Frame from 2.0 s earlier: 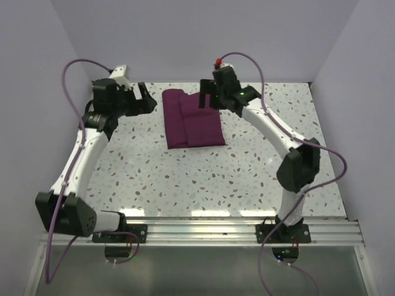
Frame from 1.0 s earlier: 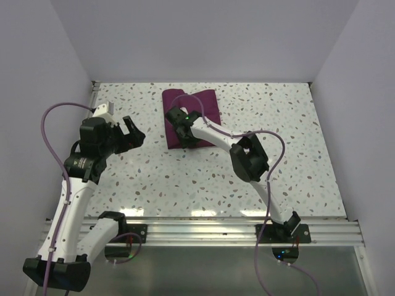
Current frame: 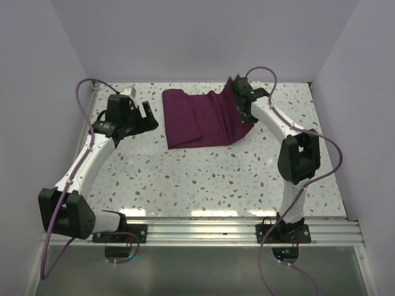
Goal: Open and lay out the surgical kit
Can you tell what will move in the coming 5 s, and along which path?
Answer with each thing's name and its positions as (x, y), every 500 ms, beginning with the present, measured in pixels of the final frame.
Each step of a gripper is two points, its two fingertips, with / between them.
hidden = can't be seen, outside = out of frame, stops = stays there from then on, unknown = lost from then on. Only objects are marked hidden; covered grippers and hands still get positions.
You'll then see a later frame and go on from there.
purple cloth wrap: (207, 118) (212, 119) (213, 120) (211, 119) (202, 119) (197, 120) stops
robot's left gripper: (139, 129)/(157, 124) (186, 133)/(203, 135) (193, 131)/(202, 134) (177, 122)/(177, 122) (114, 141)/(135, 135) (117, 151)/(138, 145) (120, 153)/(140, 148) stops
robot's right gripper: (253, 122)/(254, 122) (252, 136)/(273, 135) (258, 132)/(281, 134) (253, 131)/(275, 132) (231, 101)/(251, 102) (241, 90)/(253, 93) (244, 97)/(256, 101) (244, 95)/(255, 99) (244, 89)/(256, 93) (239, 91)/(249, 94) (240, 93)/(251, 97)

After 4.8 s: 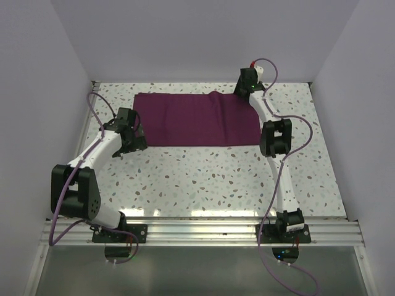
purple cloth wrap: (197, 120) (197, 120) (197, 120) (197, 120) (198, 120) (198, 118) (196, 124) (195, 146) (194, 158) stops
robot's left gripper: (121, 155)/(141, 150) (121, 155)/(141, 150) (121, 155)/(141, 150) (123, 155)/(143, 150) (123, 155)/(144, 150) (122, 149)/(143, 144) (121, 126)/(142, 120) (123, 125)/(144, 119) (129, 121)/(149, 116) (168, 109)/(180, 109) (171, 116)/(180, 115)
robot's right gripper: (239, 93)/(250, 97) (241, 93)/(251, 97) (242, 94)/(250, 97) (247, 96)/(247, 96) (247, 95)/(247, 95) (244, 86)/(244, 86) (239, 137)/(239, 137) (263, 193)/(264, 193) (245, 175)/(269, 176) (231, 159)/(253, 159) (236, 165)/(258, 165)

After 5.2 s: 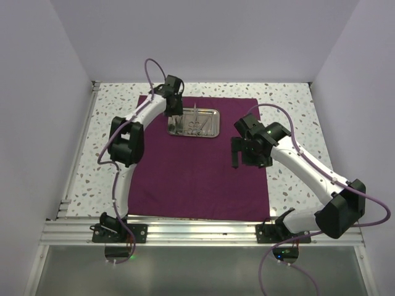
flat steel tweezers: (178, 123) (178, 123) (178, 122) (178, 120) (181, 114) (167, 162) (162, 190) stops
flat steel tweezers: (176, 122) (176, 122) (175, 120) (164, 124) (163, 124) (163, 124) (163, 124) hidden (163, 124) stops
robot's left gripper: (172, 116)/(180, 115) (175, 118)/(177, 118) (180, 117)/(180, 117) (179, 114)/(179, 114) (185, 110)/(185, 110) (168, 159)/(168, 159) (155, 185)/(169, 183) (153, 135)/(170, 136) (164, 114)/(179, 118) (166, 118)/(178, 121) (163, 119)/(167, 120)
robot's right gripper: (236, 166)/(258, 166) (238, 168)/(260, 168) (238, 169)/(260, 169) (239, 171)/(261, 171) (240, 173)/(262, 173) (238, 167)/(261, 167) (240, 167)/(264, 166) (242, 167)/(265, 166) (245, 173)/(269, 173) (248, 175)/(272, 175) (248, 175)/(272, 175)

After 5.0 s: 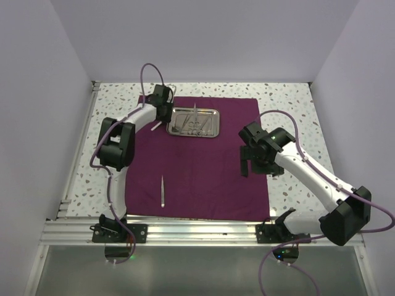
flat steel tweezers: (161, 122) (164, 119) (164, 120) (161, 125) (159, 128) (166, 176) (167, 188) stops
ring-handled steel forceps: (194, 125) (192, 125) (192, 125) (190, 125) (189, 125) (189, 125) (189, 125) (189, 125) (190, 125) (192, 125) (205, 123)
steel scissors: (195, 117) (193, 117) (192, 117) (190, 117) stops
robot's left gripper: (163, 119)/(168, 120) (166, 116)/(166, 116) (165, 119)/(165, 119) (161, 124)/(161, 124) (158, 123)/(159, 123) (164, 176)/(165, 176) (155, 180)/(172, 177) (149, 178)/(167, 175) (145, 178)/(163, 176) (144, 177)/(162, 176) (146, 167)/(164, 166)
robot's right gripper: (248, 175)/(272, 175) (246, 173)/(270, 172) (243, 169)/(266, 168) (243, 169)/(267, 167) (237, 164)/(259, 161) (203, 134)/(224, 132) (186, 119)/(200, 118) (189, 116)/(198, 117) (189, 114)/(194, 115) (189, 114)/(189, 114) (203, 114)/(203, 114)

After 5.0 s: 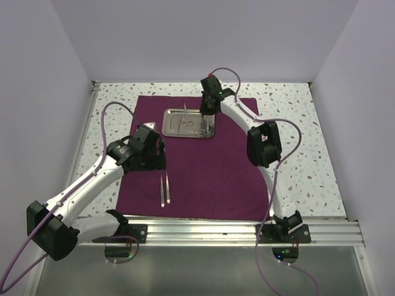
ring-handled steel forceps: (206, 123) (211, 146) (215, 173) (209, 192) (205, 197) stops
steel scissors: (187, 117) (187, 117) (187, 117) (187, 117) (187, 117) (187, 117) (187, 117) (187, 117) (187, 118) (190, 131) (196, 172)
robot's left gripper: (146, 167)/(164, 166) (154, 144)/(174, 143) (163, 127)/(181, 126) (172, 121)/(188, 120) (170, 126)/(186, 125) (180, 108)/(190, 108) (182, 113)/(190, 113) (185, 113)/(188, 113) (185, 113)/(186, 113) (186, 116)/(188, 116) (195, 176)/(196, 176)
robot's right gripper: (203, 114)/(203, 114) (210, 123)/(210, 123) (218, 162)/(218, 162) (208, 181)/(208, 181) (198, 175)/(209, 177) (217, 163)/(227, 164) (240, 168)/(251, 170) (242, 171)/(252, 172) (242, 171)/(251, 173) (229, 168)/(252, 170) (226, 166)/(250, 167)

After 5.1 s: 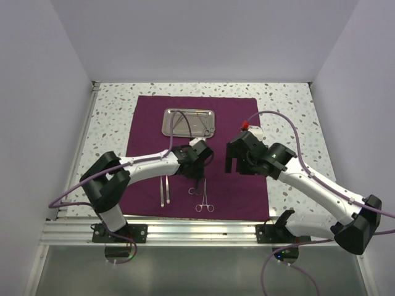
steel scissors: (197, 182) (206, 191) stops
thin steel tweezers: (178, 123) (178, 123) hidden (178, 123) (175, 128) (166, 150) (161, 187) (156, 205) stops
robot's left gripper: (199, 177)/(200, 177) (203, 173)/(223, 174) (172, 115)/(190, 116) (176, 117)/(190, 120) (180, 119)/(180, 119) (166, 144)/(166, 144) (155, 175)/(169, 175) (153, 173)/(169, 172) (150, 174)/(166, 173) (149, 172)/(166, 171) (148, 166)/(164, 166)
robot's right gripper: (228, 167)/(251, 169) (236, 172)/(259, 174) (245, 170)/(270, 173) (250, 172)/(275, 176) (244, 165)/(268, 168) (210, 120)/(231, 120) (196, 124)/(210, 122) (196, 127)/(207, 126) (203, 125)/(205, 125) (202, 124)/(204, 124) (206, 119)/(207, 119)

